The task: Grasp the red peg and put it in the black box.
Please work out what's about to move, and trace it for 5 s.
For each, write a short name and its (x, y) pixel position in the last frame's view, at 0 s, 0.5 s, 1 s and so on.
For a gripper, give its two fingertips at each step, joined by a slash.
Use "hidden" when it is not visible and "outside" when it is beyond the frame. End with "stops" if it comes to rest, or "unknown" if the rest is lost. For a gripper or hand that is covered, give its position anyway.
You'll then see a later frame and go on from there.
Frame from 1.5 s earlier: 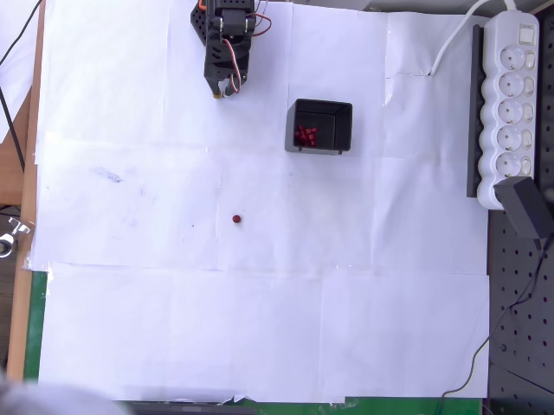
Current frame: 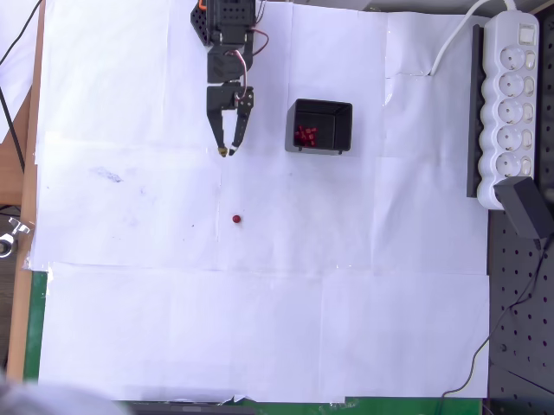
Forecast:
red peg: (236, 219) (236, 219) (236, 219) (236, 219) (236, 219) (236, 219) (236, 219) (236, 219) (243, 206) (255, 186) (266, 165)
black robot gripper: (223, 155)/(231, 155) (221, 172)/(230, 172) (219, 189)/(229, 189) (222, 188)/(255, 186) (229, 204)/(264, 200) (229, 219)/(266, 214) (229, 221)/(266, 216) (229, 221)/(258, 219) (236, 208)/(258, 207) (248, 186)/(265, 184) (261, 164)/(272, 162)

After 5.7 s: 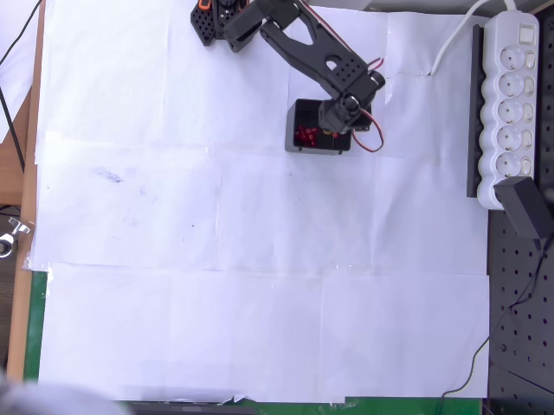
red peg: (334, 133) hidden hidden hidden hidden (317, 128) stops
black robot gripper: (328, 132)/(338, 129) (323, 134)/(358, 125) (317, 132)/(391, 113) (289, 124)/(341, 111) (261, 117)/(291, 109) (233, 109)/(241, 106) (225, 103)/(233, 100) (220, 98)/(228, 95) stops

